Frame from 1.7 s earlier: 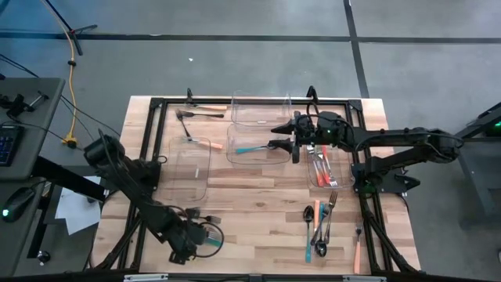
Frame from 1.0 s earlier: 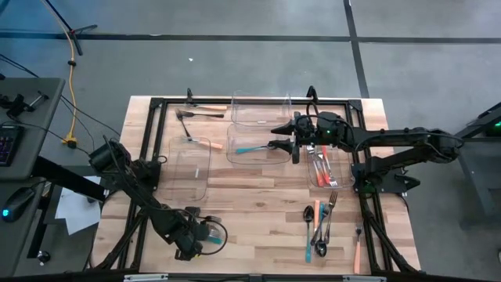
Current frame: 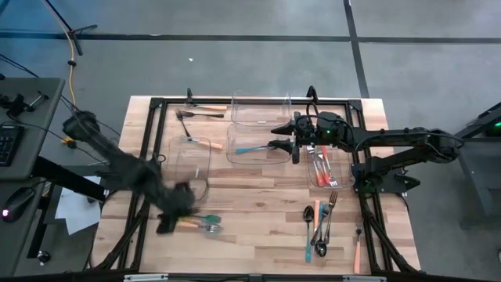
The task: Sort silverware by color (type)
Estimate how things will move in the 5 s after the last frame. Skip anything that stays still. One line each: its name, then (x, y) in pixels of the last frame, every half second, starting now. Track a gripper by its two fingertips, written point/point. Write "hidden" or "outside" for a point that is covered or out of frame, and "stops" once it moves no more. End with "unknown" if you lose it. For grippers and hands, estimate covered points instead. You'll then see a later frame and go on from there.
teal-handled spoon: (198, 217) (212, 158) (226, 134) (231, 134) (231, 133) (231, 133) (232, 131) (245, 130) (248, 130) stops
robot's left gripper: (191, 213)/(191, 213) (210, 140)/(210, 140) (231, 134)/(231, 134) (234, 132)/(234, 132) (234, 132)/(234, 132) (234, 132)/(234, 132) (233, 130)/(233, 130) (250, 130)/(250, 130) stops
robot's right gripper: (270, 142)/(271, 132) (270, 142)/(270, 132) (268, 143)/(269, 133) (268, 143)/(269, 133) (268, 143)/(269, 133) (268, 143)/(269, 133) (268, 142)/(269, 132) (252, 131)/(256, 121) (249, 126)/(253, 119) (251, 123)/(251, 122) (251, 122)/(251, 122)

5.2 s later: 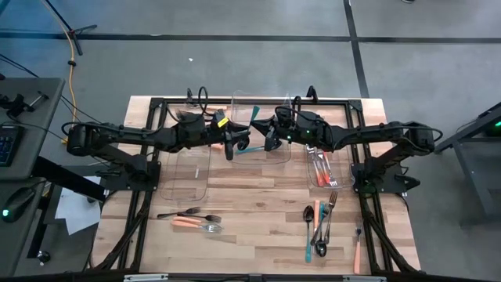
teal-handled spoon: (250, 128) (257, 125) (262, 130) (262, 142) (258, 149) (258, 150) (259, 154) stops
robot's left gripper: (250, 129)/(251, 133) (224, 117)/(227, 123) (210, 111)/(212, 117) (210, 110)/(212, 117) (210, 110)/(212, 116) (210, 110)/(212, 116) (210, 110)/(212, 116) (210, 110)/(212, 116) (210, 110)/(212, 117) (213, 116)/(214, 123) (215, 122)/(216, 128)
robot's right gripper: (251, 122)/(251, 122) (259, 119)/(259, 119) (258, 125)/(258, 125) (253, 139)/(253, 139) (256, 148)/(256, 148) (256, 150)/(256, 150) (255, 151)/(255, 150) (255, 154)/(256, 146) (268, 150)/(269, 142) (276, 146)/(277, 139) (277, 142)/(277, 135)

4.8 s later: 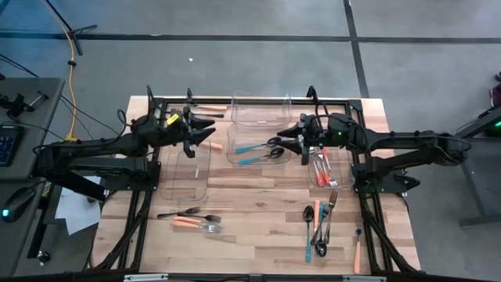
teal-handled spoon: (308, 233) (308, 233) (308, 233) (308, 233) (308, 233) (308, 233) (308, 232) (301, 228) (288, 207) (275, 177) (262, 148)
robot's left gripper: (215, 122)/(216, 128) (215, 121)/(216, 128) (215, 121)/(216, 128) (215, 121)/(216, 128) (215, 121)/(216, 127) (214, 120)/(215, 127) (214, 120)/(215, 126) (213, 117)/(215, 124) (213, 116)/(215, 123) (218, 120)/(218, 127) (229, 124)/(229, 131)
robot's right gripper: (277, 142)/(277, 135) (277, 142)/(277, 135) (277, 142)/(277, 135) (296, 191)/(297, 186) (311, 231)/(319, 230) (303, 230)/(311, 230) (307, 228)/(310, 228) (303, 224)/(303, 224) (273, 203)/(273, 203) (245, 151)/(245, 151) (258, 142)/(258, 142)

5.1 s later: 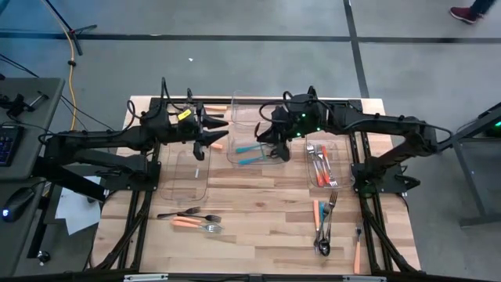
robot's left gripper: (229, 123)/(229, 131) (229, 123)/(229, 131) (224, 114)/(223, 122) (222, 113)/(222, 121) (222, 113)/(222, 121) (222, 113)/(222, 121) (222, 113)/(222, 121) (222, 113)/(222, 121) (224, 115)/(224, 123) (227, 121)/(227, 128) (227, 121)/(228, 129)
robot's right gripper: (259, 139)/(259, 139) (259, 139)/(259, 139) (258, 131)/(258, 131) (257, 136)/(257, 136) (256, 146)/(256, 146) (256, 150)/(256, 150) (256, 150)/(256, 148) (249, 145)/(248, 138) (257, 140)/(257, 134) (267, 135)/(269, 128) (269, 135)/(270, 128)

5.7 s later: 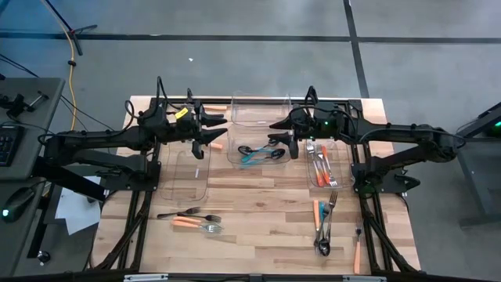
robot's left gripper: (228, 121)/(228, 129) (228, 122)/(228, 130) (228, 122)/(228, 130) (228, 121)/(228, 128) (187, 97)/(194, 98) (181, 115)/(187, 114) (182, 123)/(187, 120) (180, 124)/(186, 122) (182, 127)/(187, 125) (184, 129)/(184, 129) (185, 129)/(185, 129)

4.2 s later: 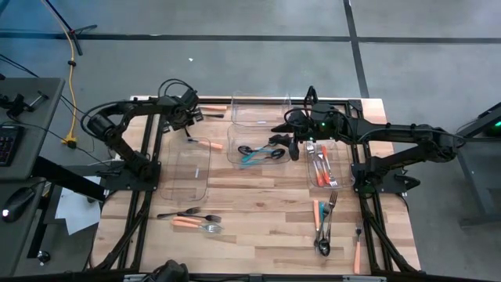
black fork: (183, 125) (184, 124) (184, 124) (182, 118) (191, 105) (210, 98) (219, 113) (219, 120) (235, 123) (250, 125) (251, 125)
robot's left gripper: (182, 127)/(187, 126) (184, 129)/(184, 129) (184, 128)/(184, 128) (183, 119)/(183, 119) (192, 106)/(192, 106) (212, 100)/(212, 100) (221, 119)/(221, 119) (221, 122)/(221, 122) (237, 127)/(237, 127) (252, 127)/(252, 127) (254, 128)/(254, 128)
robot's right gripper: (270, 139)/(271, 131) (270, 139)/(271, 131) (270, 139)/(271, 131) (270, 139)/(271, 132) (270, 139)/(271, 132) (269, 136)/(270, 129) (268, 135)/(270, 128) (268, 135)/(270, 128) (258, 131)/(259, 123) (250, 138)/(250, 131) (247, 144)/(248, 138)

